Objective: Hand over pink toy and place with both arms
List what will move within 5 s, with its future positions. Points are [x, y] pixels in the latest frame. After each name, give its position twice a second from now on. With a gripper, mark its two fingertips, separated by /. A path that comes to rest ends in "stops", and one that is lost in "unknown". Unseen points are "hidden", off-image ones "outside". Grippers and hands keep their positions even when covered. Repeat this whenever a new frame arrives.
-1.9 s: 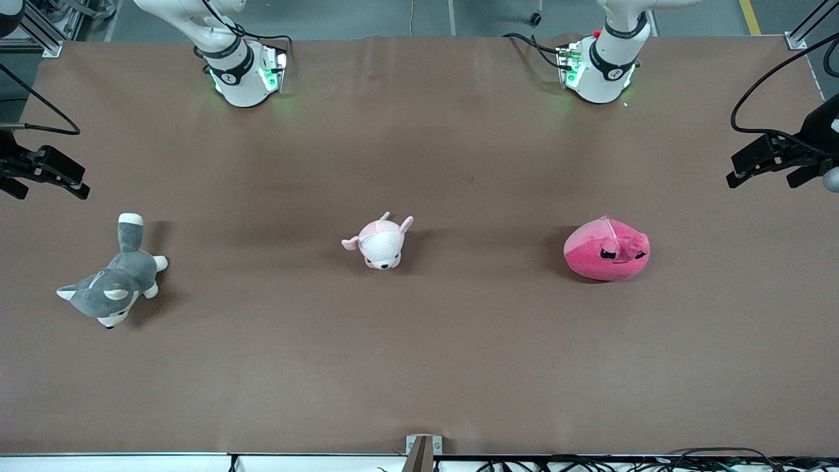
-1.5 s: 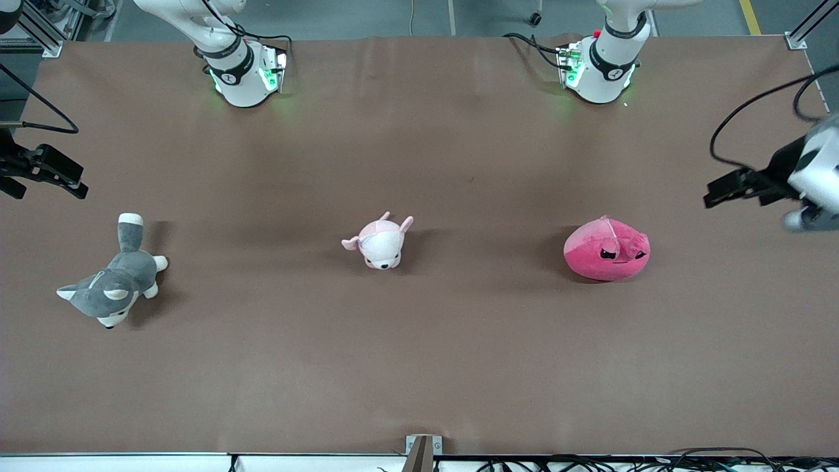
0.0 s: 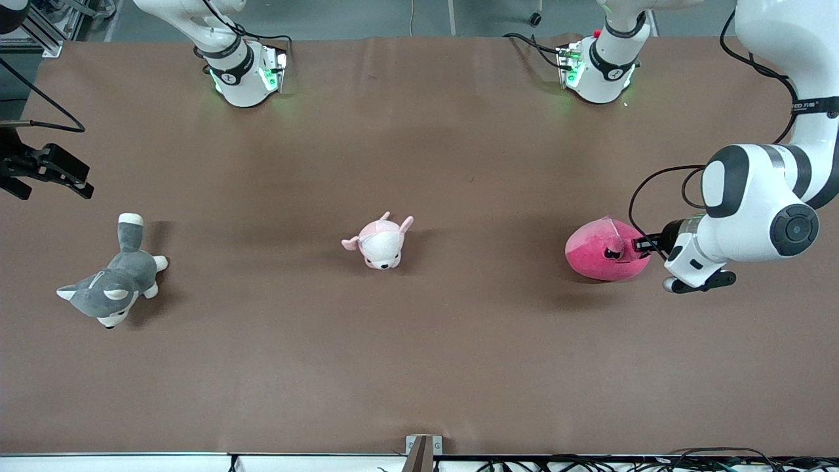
bright pink round plush toy: [607, 250] [611, 267] [516, 236] [411, 192] [338, 193] [335, 194] [334, 196] [342, 195] [319, 199] [260, 216] [228, 254]
robot's left gripper: [635, 244]/[647, 242] [628, 248]/[633, 247] [537, 205]/[542, 204] [412, 156]/[418, 157] [336, 161]/[341, 162] [332, 162]/[337, 163] [332, 162]/[337, 163] [332, 164]/[338, 165] [333, 164]/[337, 165] [322, 167]/[355, 173] [410, 183]/[458, 188]
robot's right gripper: [31, 194]/[88, 194] [31, 194]/[88, 193] [71, 196]/[124, 191] [161, 195]/[195, 185] [260, 162]/[280, 152] [284, 165]/[306, 155] [283, 175]/[306, 166] [298, 184]/[308, 180] [286, 183]/[289, 182] [205, 201]/[208, 200] [213, 238]/[217, 237]

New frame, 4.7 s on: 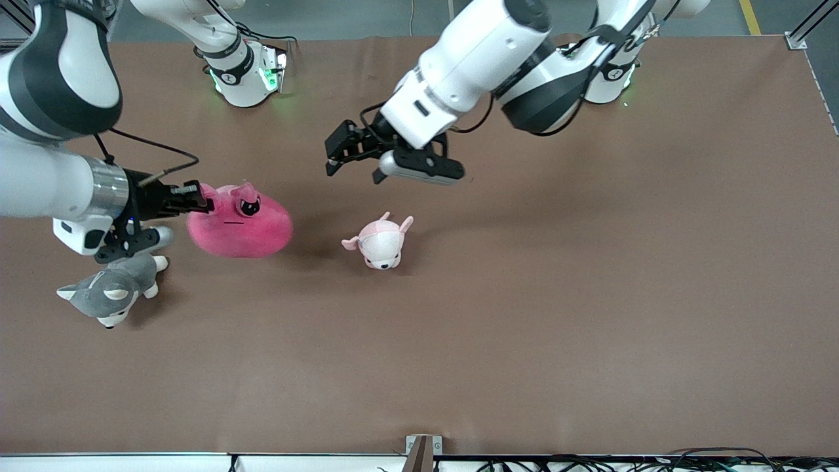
bright pink round plush toy: [240, 223] [224, 267] [252, 280] [237, 286] [258, 276] [256, 274] [256, 274] [253, 278] stops
robot's left gripper: [330, 172]/[372, 179] [466, 182]/[514, 187] [676, 197]/[722, 197] [732, 193]/[786, 193] [755, 183]/[811, 184] [751, 181]/[808, 183] [750, 181]/[808, 183] [750, 181]/[808, 183] [750, 181]/[807, 184] [736, 183]/[794, 186] [740, 183]/[798, 186]
robot's right gripper: [208, 207]/[212, 205] [214, 252]/[218, 251] [213, 275]/[217, 274] [217, 275]/[220, 274] [222, 266]/[224, 266] [225, 266]/[227, 265] [225, 268]/[227, 267] [162, 279]/[186, 274] [67, 230]/[120, 232] [13, 223]/[68, 226] outside/[54, 214]

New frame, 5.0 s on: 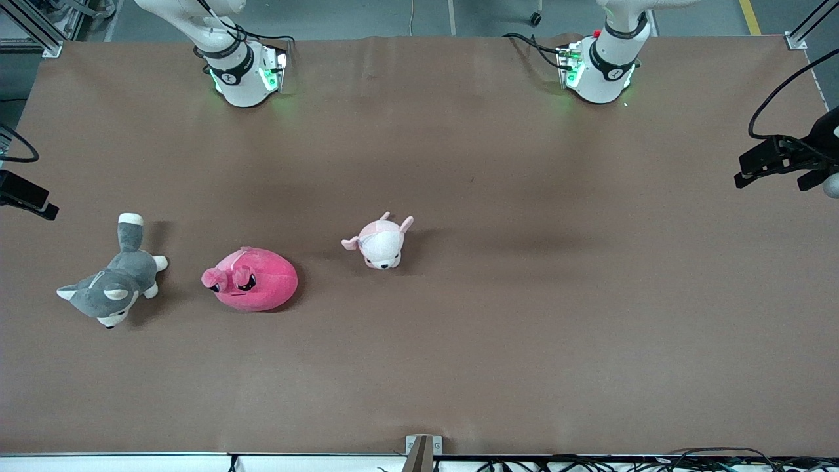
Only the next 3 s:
robot's left gripper: [740, 183]/[798, 186] [745, 180]/[804, 182] [742, 174]/[802, 177] [720, 166]/[779, 170] [724, 166]/[782, 170] stops
robot's right gripper: outside/[54, 214] [20, 200]/[75, 202] [16, 199]/[72, 201] [13, 200]/[70, 201] stops

